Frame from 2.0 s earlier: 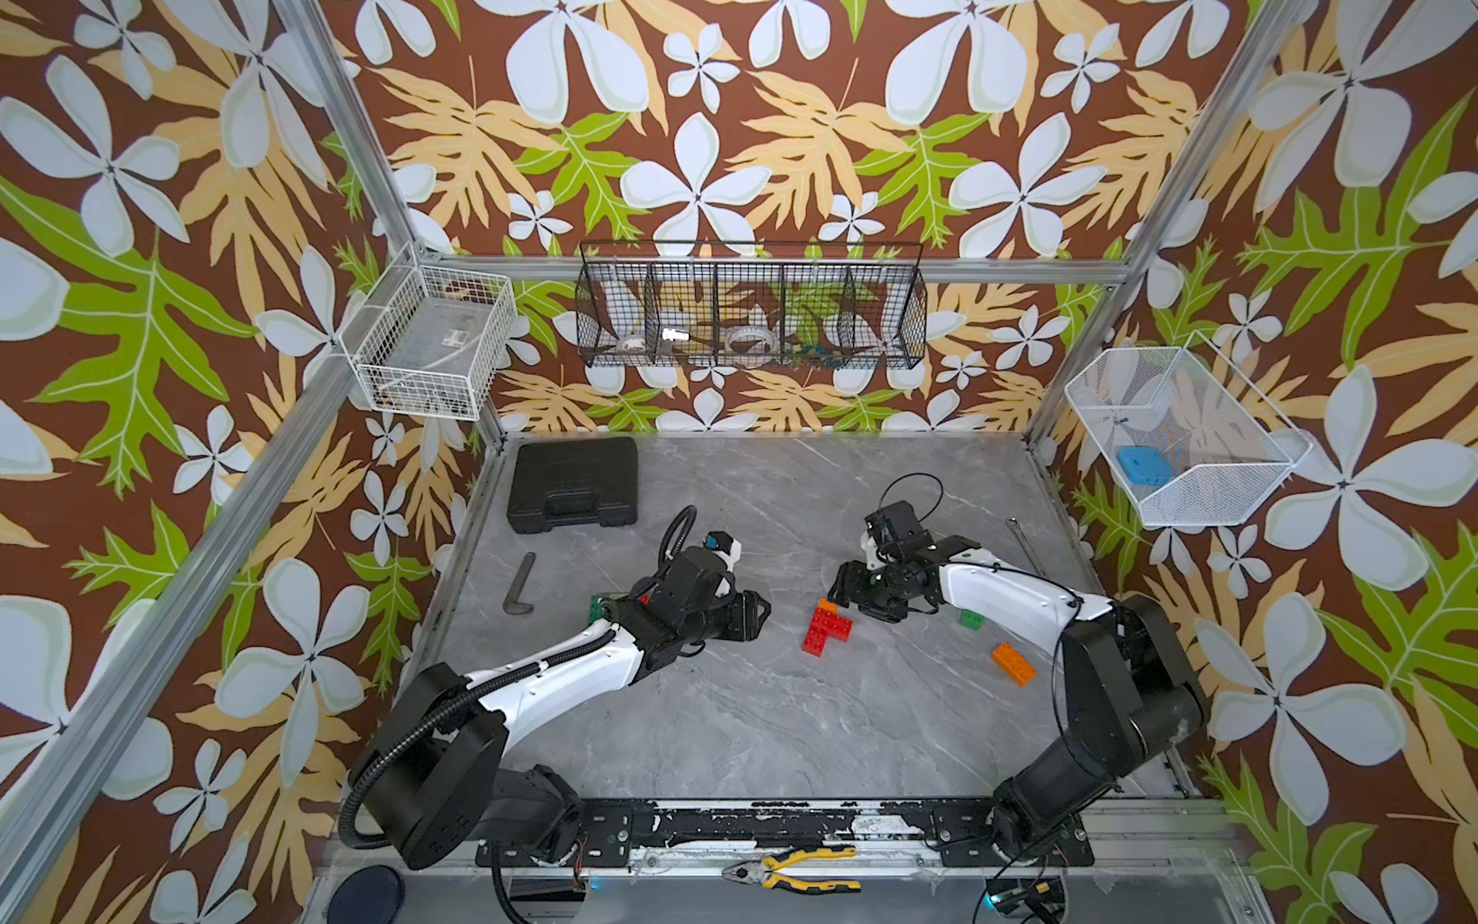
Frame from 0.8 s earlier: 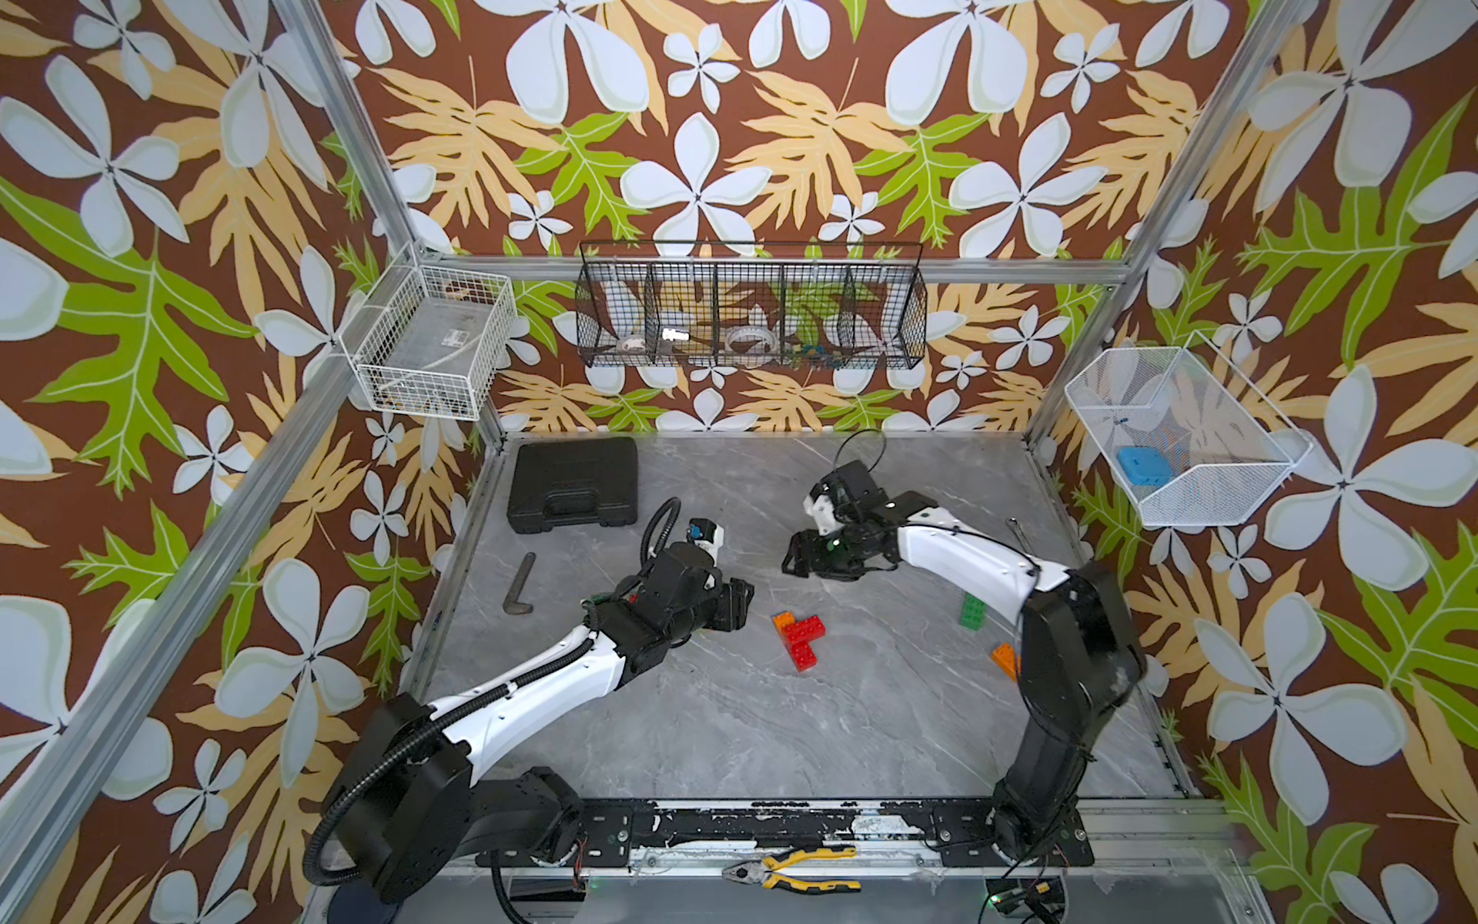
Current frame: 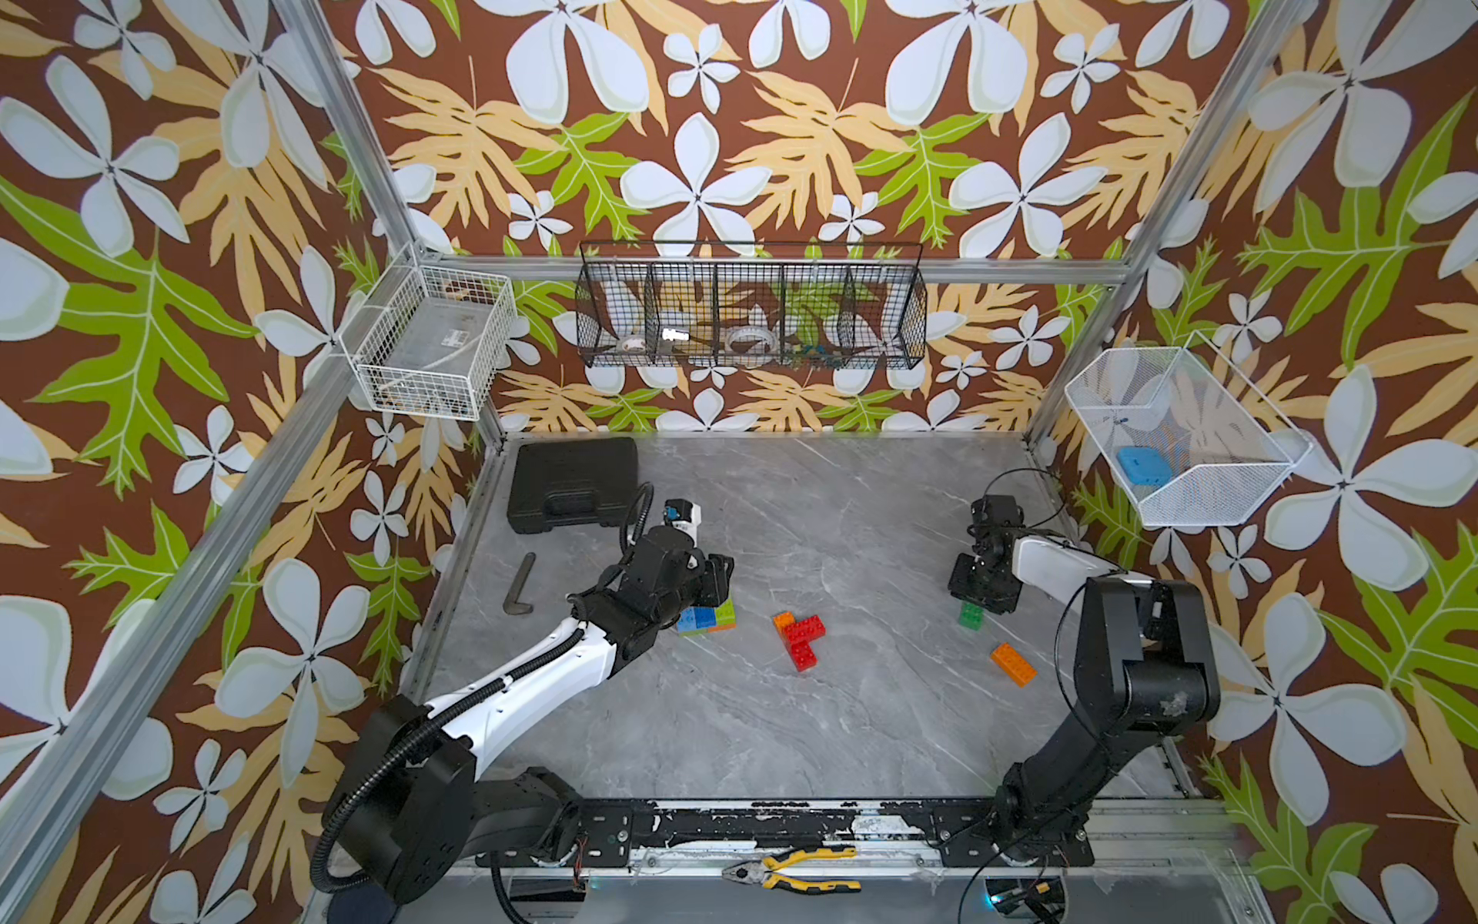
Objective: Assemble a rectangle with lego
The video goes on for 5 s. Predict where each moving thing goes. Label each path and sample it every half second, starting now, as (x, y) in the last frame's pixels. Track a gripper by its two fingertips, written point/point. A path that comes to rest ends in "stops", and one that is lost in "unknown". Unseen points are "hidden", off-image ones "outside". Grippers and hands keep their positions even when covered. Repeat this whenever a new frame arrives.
green lego brick: (972, 610) (894, 647) (843, 654) (841, 655) (831, 661) hidden hidden hidden hidden (797, 612) (795, 613)
robot's left gripper: (703, 562)/(731, 562) (711, 571)/(735, 570) (712, 570)/(736, 571) (716, 587)/(740, 588) (715, 597)/(747, 599) (701, 611)/(739, 615) (701, 609)/(735, 613) (680, 590)/(721, 588) stops
robot's right gripper: (961, 593)/(984, 601) (884, 630)/(907, 644) (858, 603)/(875, 605) (854, 672)/(860, 672) (838, 666)/(873, 655) (819, 673)/(857, 642) (819, 675)/(846, 651) (829, 662)/(847, 648) (783, 604)/(804, 594) (781, 620)/(801, 608) (778, 618)/(797, 608)

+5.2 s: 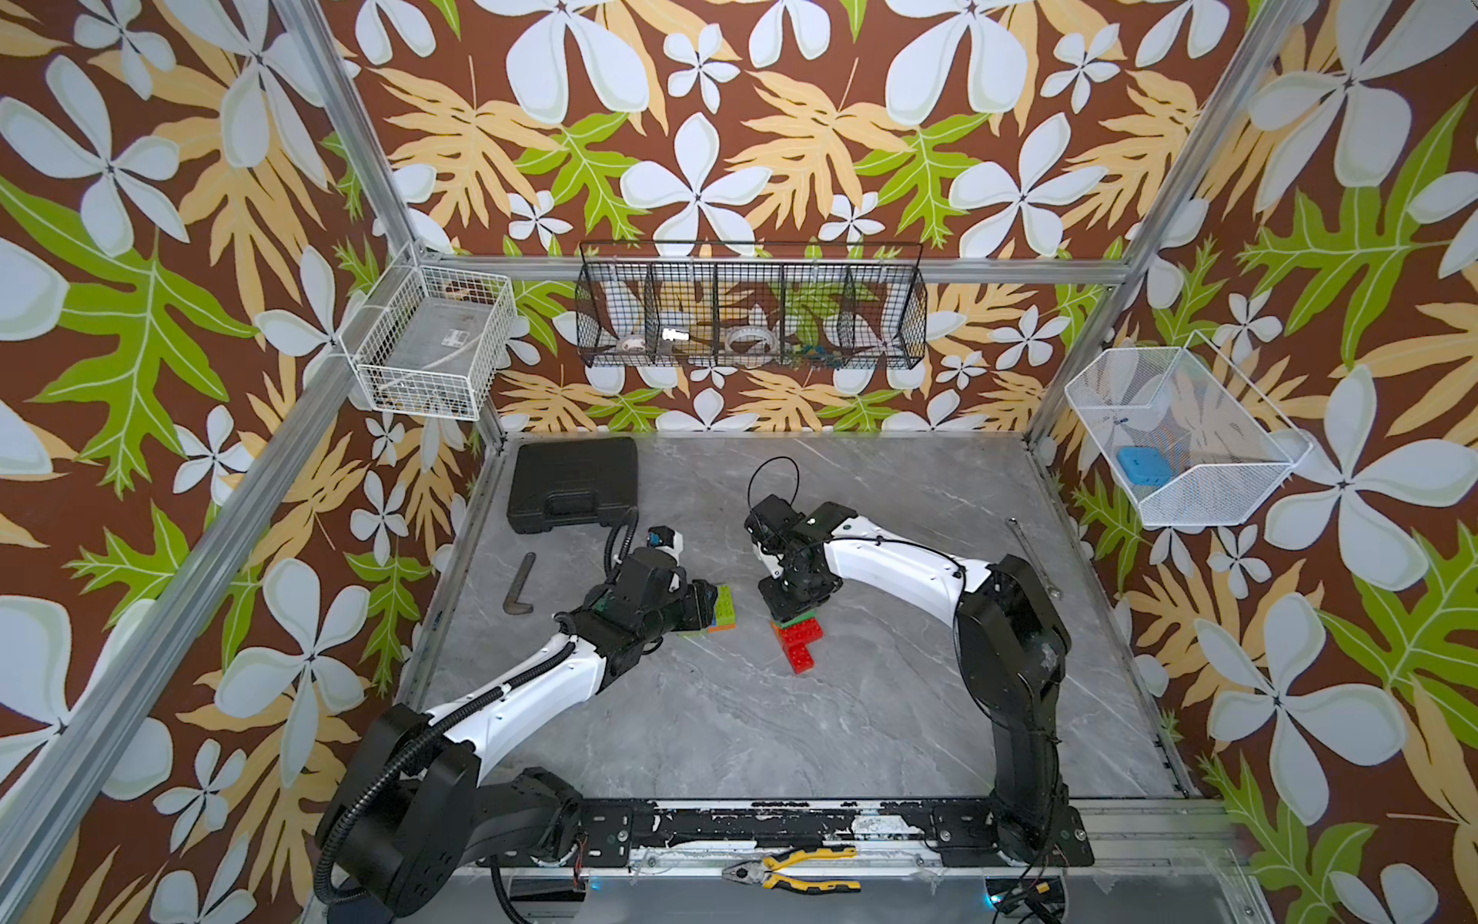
green lego brick: (794, 614) hidden (847, 594) (849, 594) (850, 594) hidden hidden hidden (799, 614) hidden hidden
robot's right gripper: (777, 616)/(796, 605) (819, 587)/(840, 582) (813, 590)/(848, 581) (827, 596)/(866, 585) (831, 594)/(863, 584) (832, 592)/(859, 584) (766, 607)/(792, 598) (769, 626)/(793, 615) stops

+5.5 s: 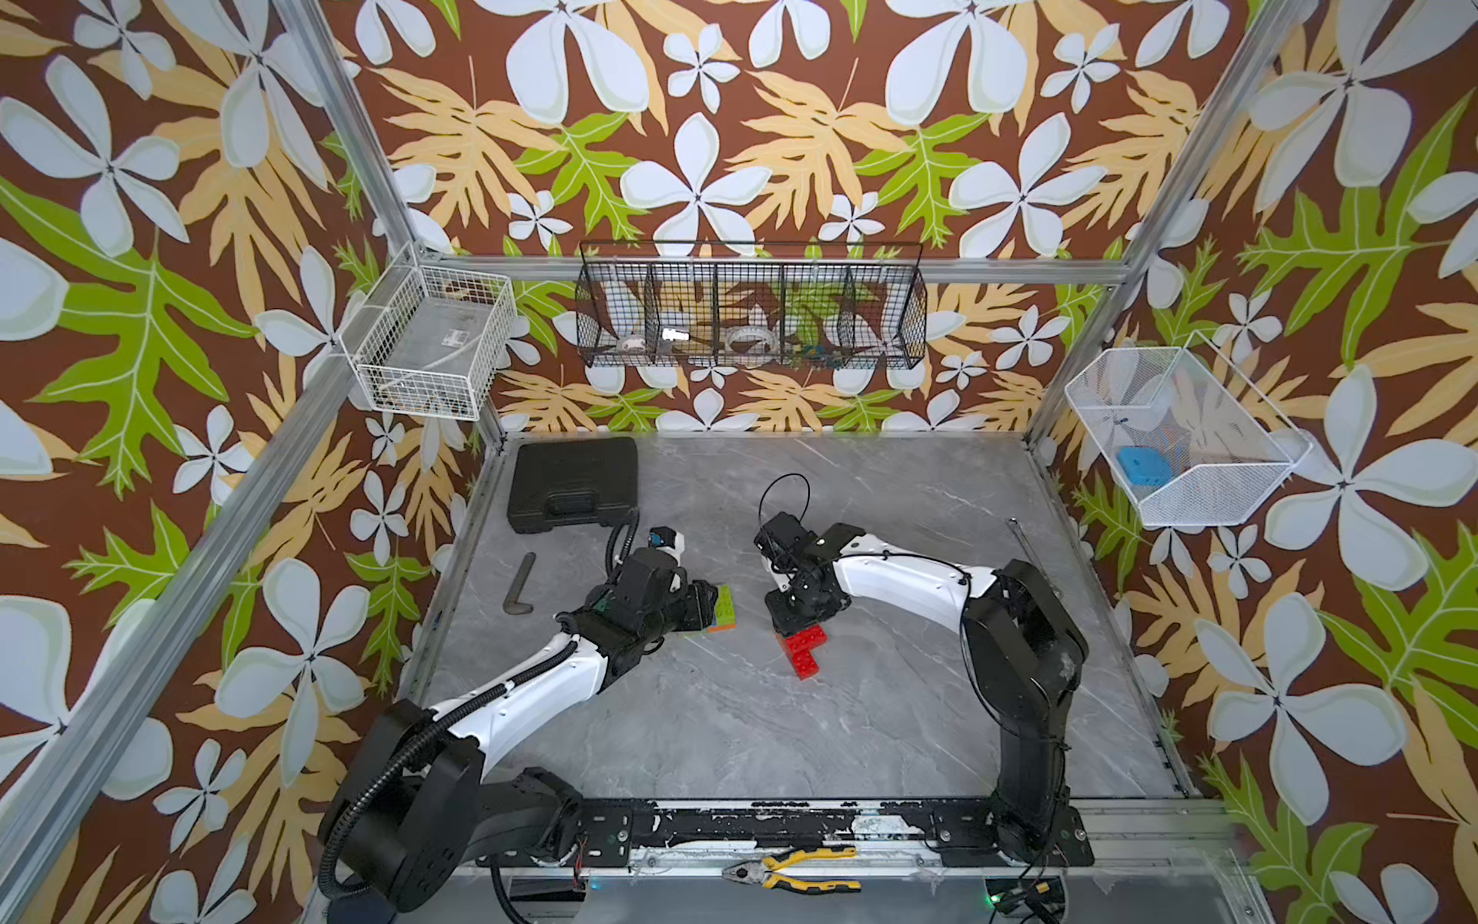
robot's right gripper: (779, 629)/(802, 619) (780, 634)/(804, 623) (781, 637)/(805, 627) (778, 631)/(801, 621) (773, 634)/(806, 620) (770, 631)/(805, 617) (794, 622)/(826, 611) (804, 617)/(844, 607) (807, 625)/(840, 617) (799, 598)/(830, 590) (779, 633)/(806, 621)

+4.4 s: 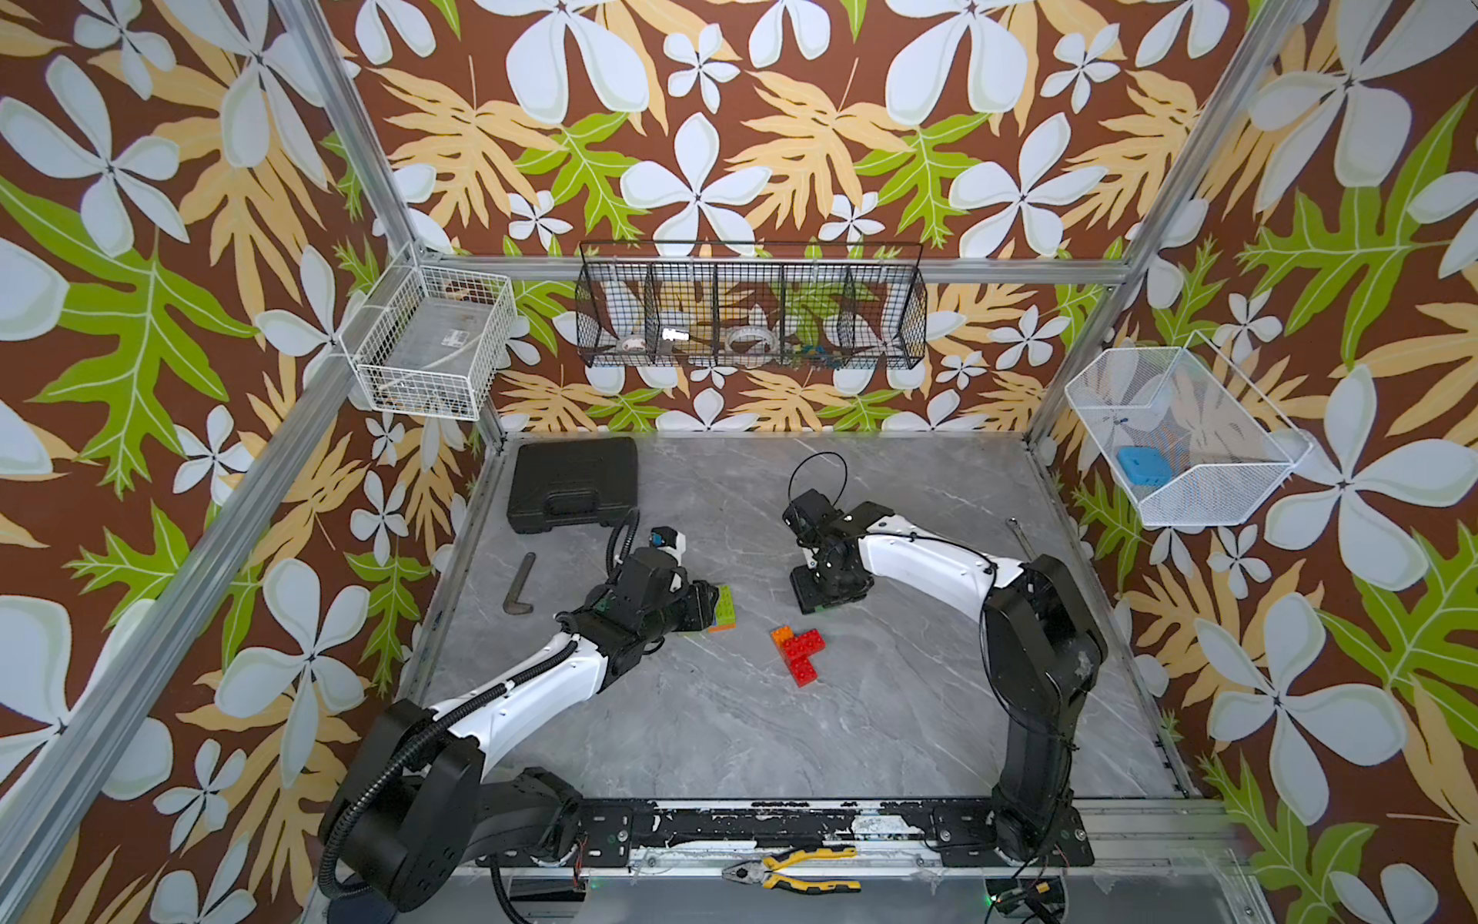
robot's left gripper: (690, 594)/(717, 592) (689, 594)/(717, 593) (686, 595)/(720, 593) (686, 595)/(720, 593) (686, 595)/(719, 593) (686, 594)/(719, 592) (687, 593)/(719, 592) (687, 593)/(719, 591) (688, 594)/(718, 591) (743, 627)/(780, 627) (752, 641)/(784, 640)
robot's right gripper: (803, 608)/(834, 600) (778, 628)/(806, 616) (778, 636)/(804, 624) (780, 638)/(804, 626) (780, 640)/(803, 628) (779, 642)/(801, 631) (783, 645)/(805, 635) (777, 642)/(808, 628) (764, 628)/(807, 611) (818, 597)/(865, 594) (830, 597)/(877, 596)

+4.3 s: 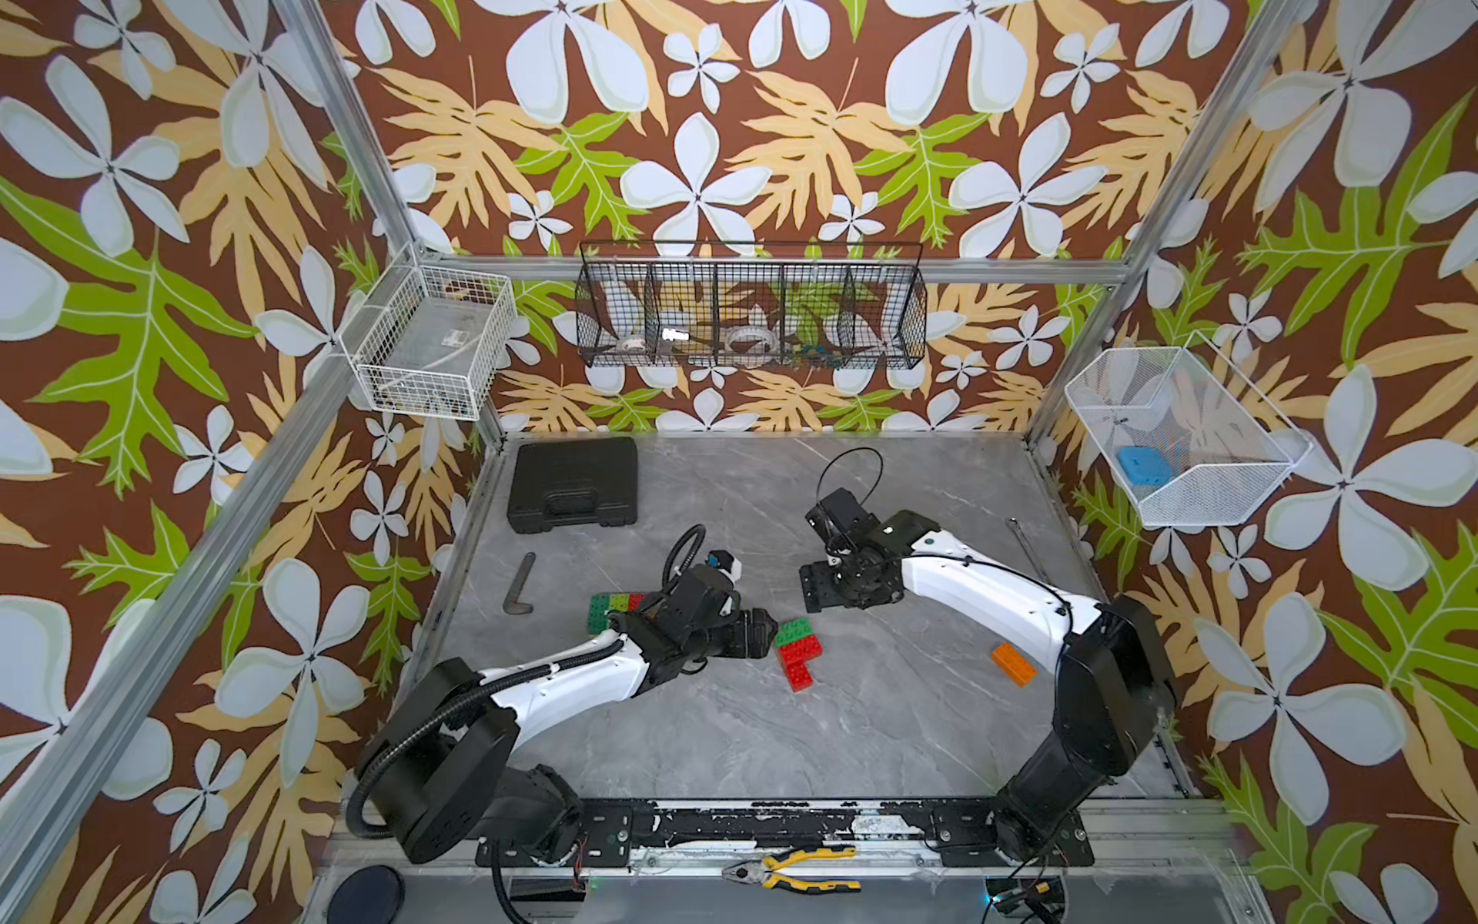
orange lego brick: (1012, 663) (1012, 663) (1012, 663) (1012, 663) (1011, 663) (1009, 665) (1007, 663) hidden hidden (861, 681) (861, 681)
robot's left gripper: (730, 624)/(773, 626) (752, 637)/(786, 637) (758, 642)/(781, 641) (755, 650)/(773, 650) (752, 585)/(791, 591) (741, 586)/(779, 594) (746, 591)/(781, 597) (728, 589)/(762, 592) (715, 597)/(746, 597) stops
robot's right gripper: (804, 600)/(850, 594) (830, 597)/(877, 596) (834, 597)/(881, 597) (859, 590)/(905, 592) (976, 629)/(1032, 654) (985, 649)/(1028, 679) (989, 646)/(1023, 666) (942, 626)/(972, 637) (839, 678)/(878, 676) stops

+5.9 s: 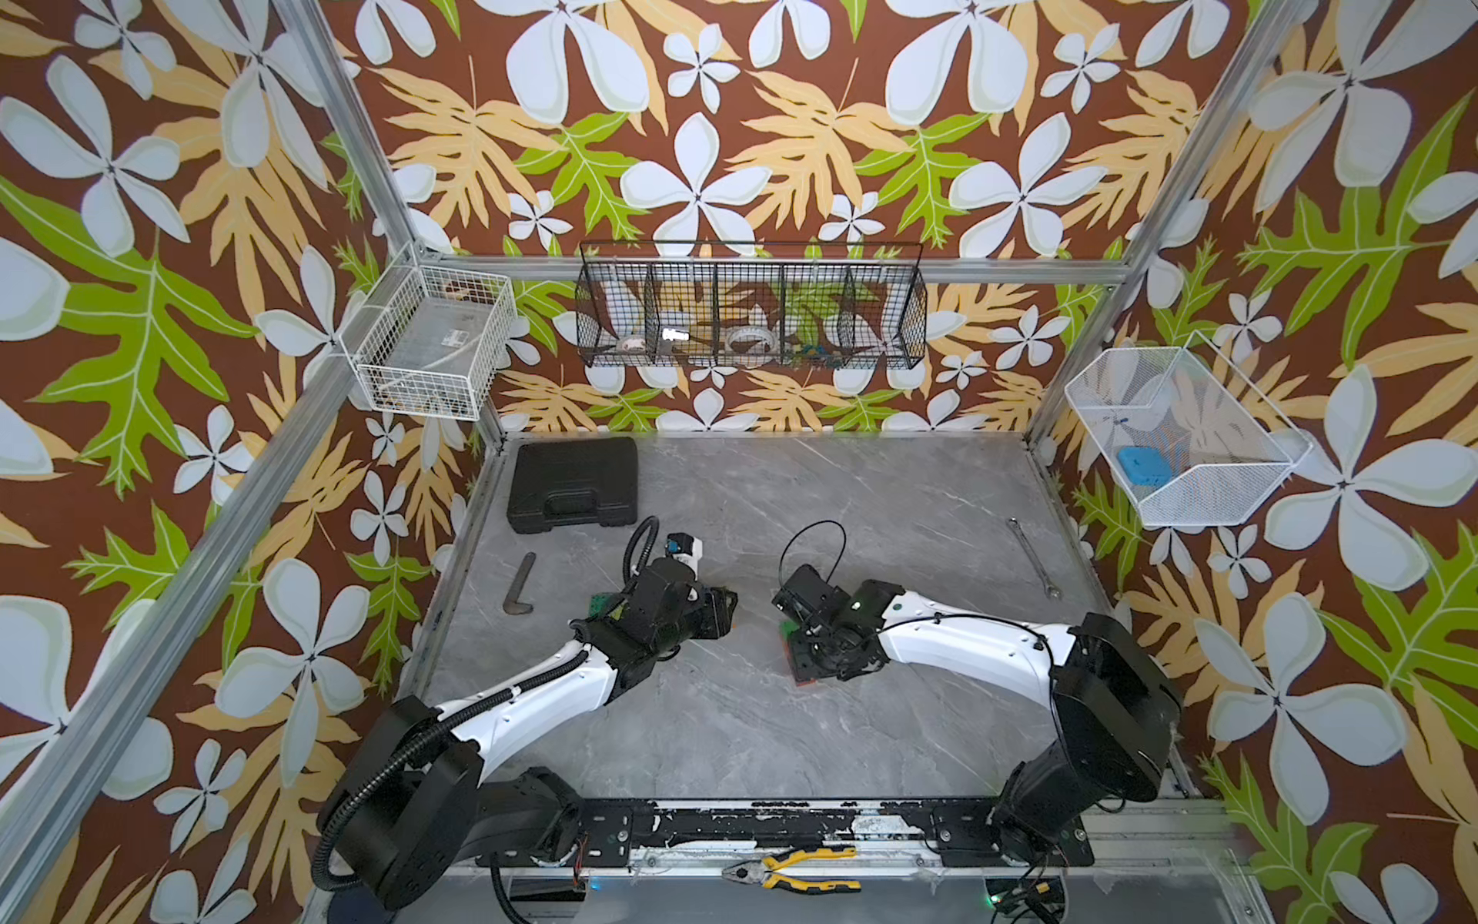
robot's left gripper: (706, 598)/(735, 597) (706, 598)/(735, 598) (708, 599)/(736, 599) (708, 599)/(736, 599) (708, 599)/(736, 598) (709, 596)/(737, 595) (708, 595)/(736, 595) (708, 595)/(736, 595) (708, 596)/(736, 596) (709, 597)/(736, 596) (757, 648)/(791, 652)
robot's right gripper: (796, 665)/(825, 661) (795, 666)/(823, 659) (796, 666)/(824, 660) (796, 666)/(823, 660) (796, 667)/(824, 660) (799, 670)/(827, 664) (797, 665)/(824, 659) (801, 668)/(829, 662) (796, 672)/(835, 663) (792, 665)/(842, 656) (834, 664)/(872, 660)

